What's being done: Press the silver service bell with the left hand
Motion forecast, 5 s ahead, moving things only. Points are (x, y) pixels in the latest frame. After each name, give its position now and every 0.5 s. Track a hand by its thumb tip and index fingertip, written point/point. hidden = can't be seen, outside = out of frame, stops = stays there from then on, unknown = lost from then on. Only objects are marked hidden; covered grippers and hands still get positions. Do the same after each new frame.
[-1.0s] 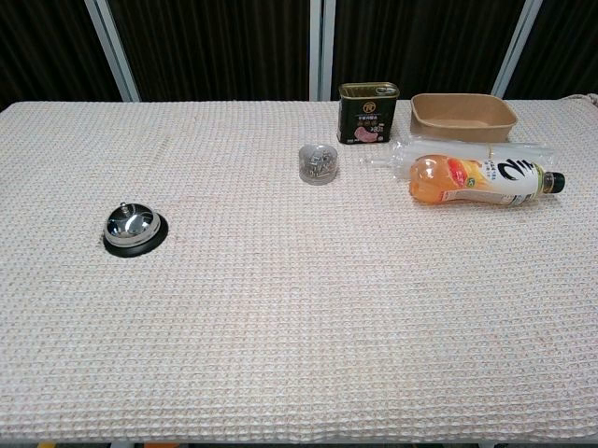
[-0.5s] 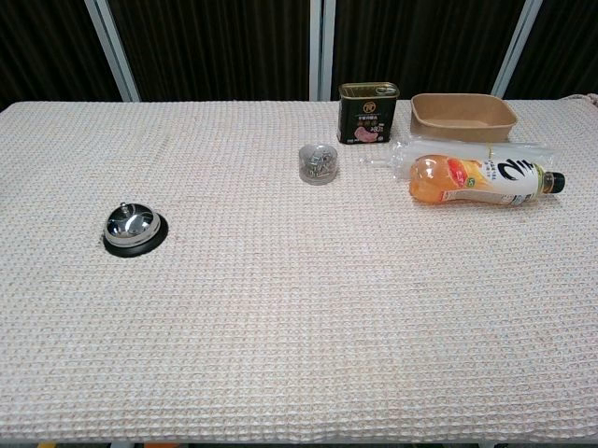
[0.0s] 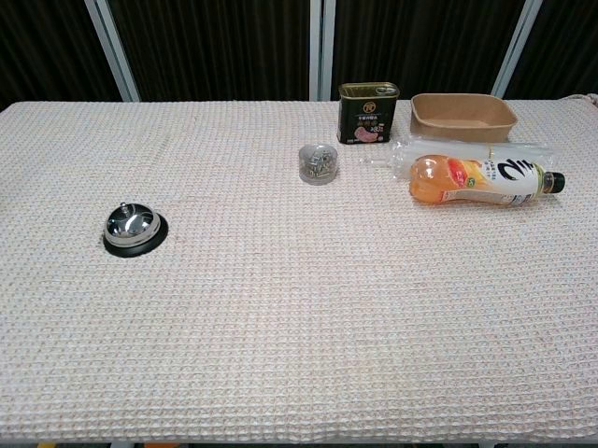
left robot hand: outside outside (34, 256)/(93, 191) (63, 253)/(120, 194) (77, 251)/(132, 194) (70, 254)/(125, 198) (66, 256)/(122, 201) (67, 262)/(123, 207) (68, 263)/(125, 207) (70, 255)/(125, 199) (68, 248)/(122, 191)

